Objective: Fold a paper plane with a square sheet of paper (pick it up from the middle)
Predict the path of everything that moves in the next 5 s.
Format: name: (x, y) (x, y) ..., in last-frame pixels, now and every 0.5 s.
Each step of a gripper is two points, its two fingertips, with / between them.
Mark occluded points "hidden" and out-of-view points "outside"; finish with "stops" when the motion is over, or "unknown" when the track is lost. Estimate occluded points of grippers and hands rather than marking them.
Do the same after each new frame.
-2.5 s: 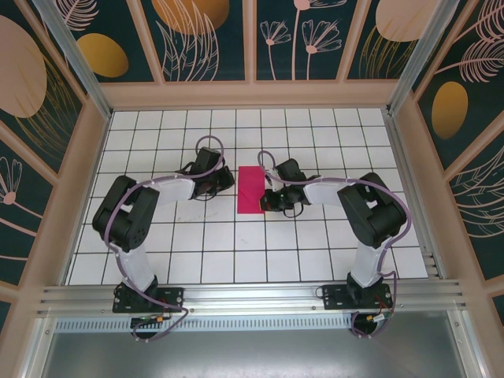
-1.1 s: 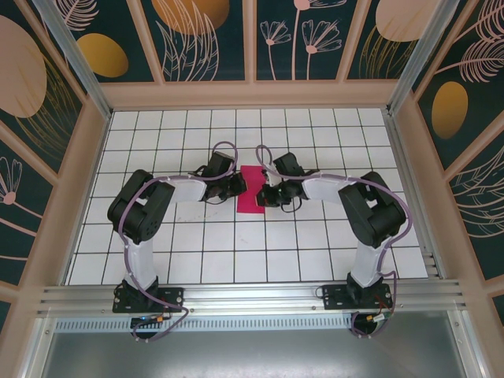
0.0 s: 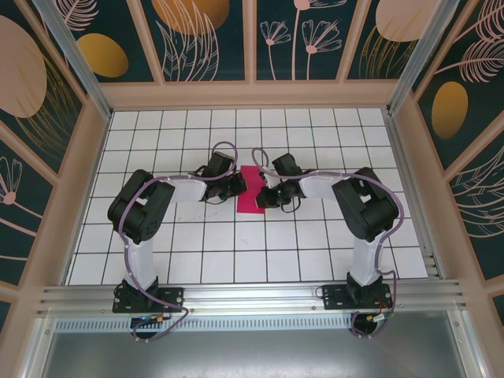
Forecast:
red sheet of paper: (251, 190) (251, 190) (251, 190) (251, 190) (251, 190) (251, 190) (252, 189) (254, 187) (254, 187) (254, 187) (244, 172)
robot's left gripper: (243, 188)/(244, 188) (243, 188)/(244, 188) (243, 188)/(244, 188) (243, 188)/(244, 188) (241, 181)/(246, 179) (242, 190)/(249, 186) (244, 196)/(252, 191) (247, 195)/(255, 190) (249, 192)/(255, 189) (252, 187)/(254, 185) (245, 176)/(245, 176)
robot's right gripper: (258, 205)/(258, 205) (265, 213)/(265, 213) (252, 199)/(252, 199) (265, 214)/(265, 214) (265, 181)/(267, 182) (260, 186)/(262, 187) (262, 188)/(264, 188) (264, 187)/(266, 187) (264, 187)/(266, 187) (263, 187)/(266, 187) (282, 156)/(296, 160)

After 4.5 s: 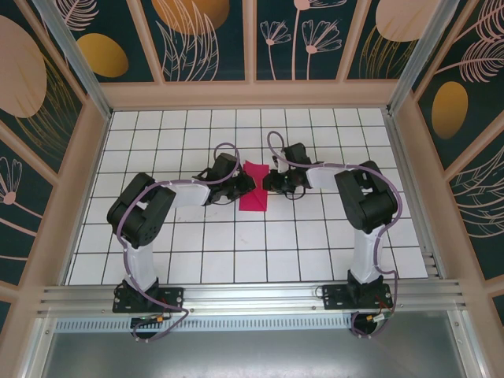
red sheet of paper: (254, 187) (244, 172) (231, 155) (232, 164) (234, 171) (236, 176) (237, 180) (238, 183) (253, 191) stops
robot's left gripper: (252, 187)/(254, 185) (245, 175)/(245, 175) (225, 154)/(225, 154) (230, 174)/(231, 174) (239, 183)/(244, 185) (239, 163)/(263, 163) (190, 184)/(213, 174) (186, 191)/(208, 178) (220, 182)/(230, 176) (246, 178)/(252, 175) (243, 184)/(249, 181)
robot's right gripper: (263, 187)/(266, 187) (282, 156)/(296, 160) (302, 158)/(323, 168) (315, 156)/(336, 168) (317, 156)/(337, 169) (308, 160)/(322, 169) (235, 175)/(242, 176) (226, 186)/(232, 186) (252, 188)/(262, 189) (269, 189)/(280, 195) (265, 197)/(275, 204)

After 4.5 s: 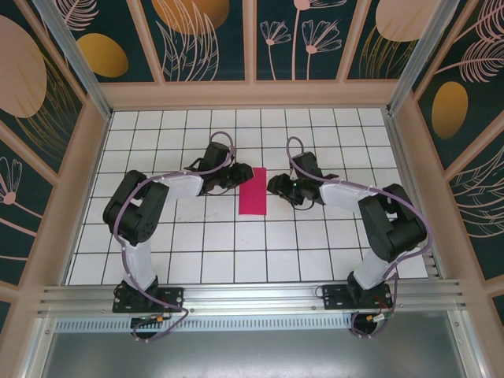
robot's left gripper: (246, 178)/(252, 174) (243, 184)/(249, 181) stops
robot's right gripper: (269, 189)/(280, 195) (265, 197)/(275, 203) (260, 205)/(269, 210) (257, 205)/(264, 210) (265, 207)/(265, 207) (266, 214)/(266, 214) (255, 195)/(256, 195) (249, 196)/(249, 196) (248, 197)/(248, 197) stops

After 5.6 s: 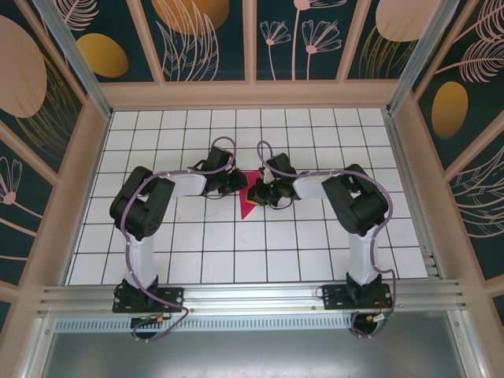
robot's left gripper: (243, 185)/(246, 184) (243, 185)/(246, 184) (231, 173)/(236, 170) (220, 181)/(224, 178) (242, 191)/(243, 190) (242, 195)/(243, 195) stops
robot's right gripper: (247, 200)/(247, 200) (246, 200)/(247, 200) (242, 197)/(247, 200) (244, 198)/(247, 199) (247, 199)/(247, 199) (247, 199)/(247, 199) (249, 200)/(249, 201) (245, 208)/(245, 208) stops

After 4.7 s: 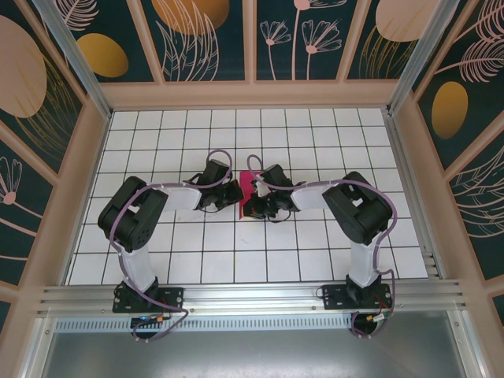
robot's left gripper: (240, 196)/(241, 196) (240, 196)/(241, 196) (240, 196)/(241, 196) (241, 192)/(242, 192) (250, 206)/(250, 206) (245, 211)/(245, 211) (241, 213)/(242, 213) (241, 214)/(241, 213) (243, 208)/(244, 207) (244, 215)/(245, 214) (241, 214)/(242, 214)
robot's right gripper: (243, 215)/(243, 215) (252, 198)/(253, 198) stops

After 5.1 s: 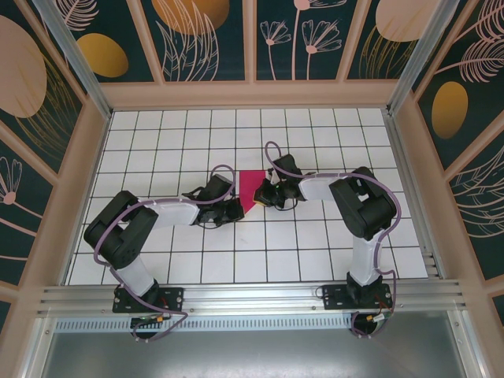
robot's left gripper: (241, 215)/(242, 215) (241, 213)/(242, 213) (246, 210)/(247, 210) (243, 214)/(243, 214) (240, 211)/(241, 211) (245, 209)/(246, 209) (245, 209)/(245, 208) (244, 209)/(245, 209) (244, 209)/(245, 209) (244, 209)/(245, 209) (249, 200)/(250, 200)
robot's right gripper: (256, 200)/(256, 200) (256, 200)/(256, 200) (256, 200)/(256, 200) (255, 200)/(256, 200) (255, 200)/(256, 200) (255, 199)/(255, 199) (253, 198)/(253, 198) (256, 197)/(256, 197) (265, 182)/(266, 182) (255, 195)/(256, 195) (254, 194)/(255, 195)

